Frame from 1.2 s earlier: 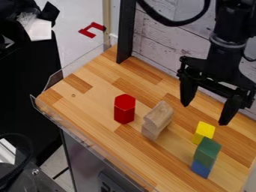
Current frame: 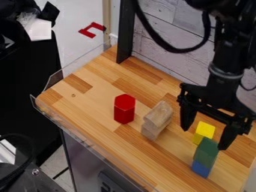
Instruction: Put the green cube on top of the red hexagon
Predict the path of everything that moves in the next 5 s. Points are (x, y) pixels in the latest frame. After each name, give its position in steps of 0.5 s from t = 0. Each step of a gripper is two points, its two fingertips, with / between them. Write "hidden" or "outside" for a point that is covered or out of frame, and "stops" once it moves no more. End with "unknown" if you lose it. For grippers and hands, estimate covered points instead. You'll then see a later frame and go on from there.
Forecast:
green cube: (207, 153) (207, 153) (206, 153) (206, 153) (208, 143) (210, 125) (202, 107) (173, 93) (147, 87) (134, 86) (128, 89)
black robot gripper: (185, 130)/(222, 150) (186, 139)/(220, 156) (188, 148)/(218, 162) (189, 157)/(216, 169) (191, 148)/(217, 160) (193, 131)/(220, 143) (186, 114)/(212, 124) (158, 101)/(184, 108) (133, 96)/(159, 100) (121, 95)/(146, 99) (115, 98)/(139, 101)

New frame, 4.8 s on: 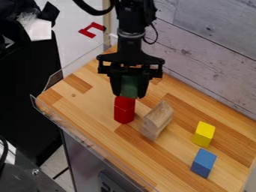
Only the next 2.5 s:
green cube: (130, 86) (126, 93) (127, 99) (127, 98) (125, 97) (123, 96)
black robot gripper: (117, 95)/(141, 98) (113, 102)/(137, 104) (114, 108)/(138, 110) (114, 107)/(138, 109) (112, 103)/(138, 104) (109, 93)/(142, 94)

